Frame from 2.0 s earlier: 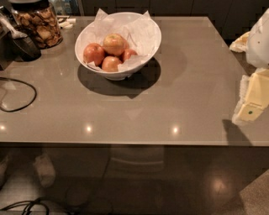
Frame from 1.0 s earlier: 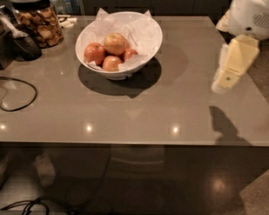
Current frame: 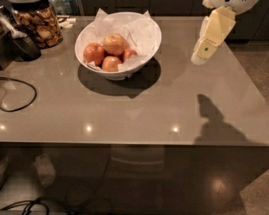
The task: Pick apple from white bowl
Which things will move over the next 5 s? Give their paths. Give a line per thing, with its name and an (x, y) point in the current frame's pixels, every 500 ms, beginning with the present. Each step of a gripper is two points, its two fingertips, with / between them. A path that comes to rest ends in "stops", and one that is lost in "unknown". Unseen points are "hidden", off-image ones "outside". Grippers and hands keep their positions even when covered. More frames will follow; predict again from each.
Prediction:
robot gripper with yellow fingers: (196, 62)/(204, 4) (180, 54)/(191, 2) (164, 45)/(177, 0) (153, 43)/(167, 0) (142, 40)/(157, 0) (134, 38)/(150, 0) (132, 37)/(148, 0) (128, 35)/(144, 0) (121, 33)/(137, 0) (118, 35)/(135, 0) (116, 37)/(132, 0)

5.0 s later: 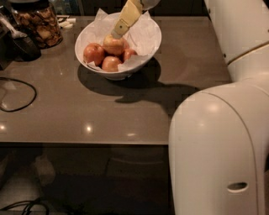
robot gripper with yellow fingers: (116, 37)/(132, 0) (114, 40)/(131, 2) (112, 42)/(130, 5) (110, 44)/(129, 7) (108, 46)/(127, 10) (106, 46)/(124, 10) (103, 43)/(121, 7) (103, 42)/(121, 6) (105, 44)/(124, 8) (107, 47)/(126, 11) (108, 49)/(127, 13)

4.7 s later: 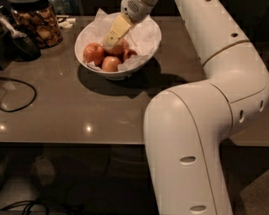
yellow-red apple: (114, 45) (114, 45) (114, 45) (114, 45) (114, 45) (115, 45) (115, 45) (115, 43) (115, 39) (116, 33) (120, 25)
robot gripper with yellow fingers: (107, 47)/(126, 12) (108, 49)/(127, 13) (110, 50)/(128, 15) (110, 51)/(128, 17) (110, 52)/(125, 22) (109, 52)/(122, 29) (109, 53)/(118, 36) (109, 52)/(118, 35) (110, 48)/(118, 30) (111, 42)/(120, 25) (115, 35)/(124, 16)

